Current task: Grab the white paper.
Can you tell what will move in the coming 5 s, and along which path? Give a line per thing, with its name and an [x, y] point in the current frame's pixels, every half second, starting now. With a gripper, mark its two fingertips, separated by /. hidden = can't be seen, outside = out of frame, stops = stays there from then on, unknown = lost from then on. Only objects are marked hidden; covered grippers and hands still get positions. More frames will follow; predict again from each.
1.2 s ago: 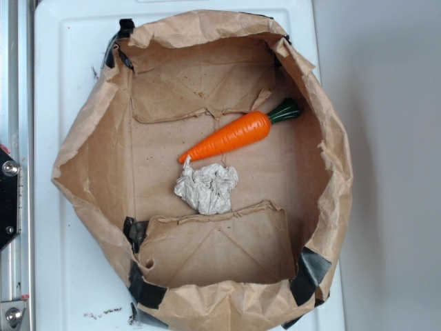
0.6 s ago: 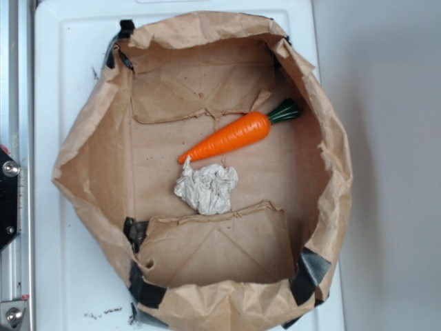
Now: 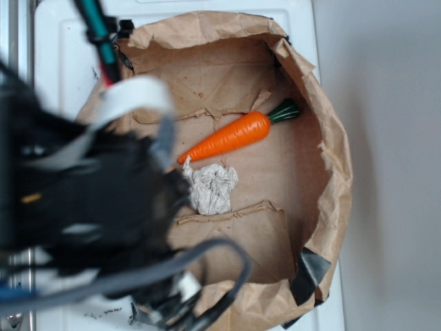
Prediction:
black robot gripper: [117, 231]/[162, 179] [178, 204]/[223, 157] [185, 200]/[229, 154] [185, 200]/[230, 154] [183, 202]/[225, 159] [183, 204]/[222, 164] [190, 203]/[224, 168] [195, 197]/[218, 175] [198, 193]/[215, 179] [202, 192]/[218, 179] [218, 187]/[235, 172]

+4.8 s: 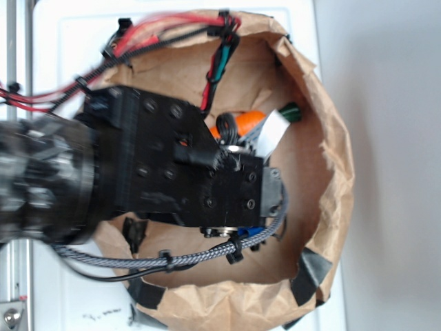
black robot gripper: [212, 192]/[227, 178] [226, 181]/[244, 164] [230, 177]/[249, 159] [221, 179]/[239, 162] [223, 183]/[240, 168] [245, 185]/[262, 170] [263, 186]/[279, 172] [271, 190]/[286, 177] [271, 200]/[285, 187] [263, 211]/[278, 198] [252, 196]/[269, 181]

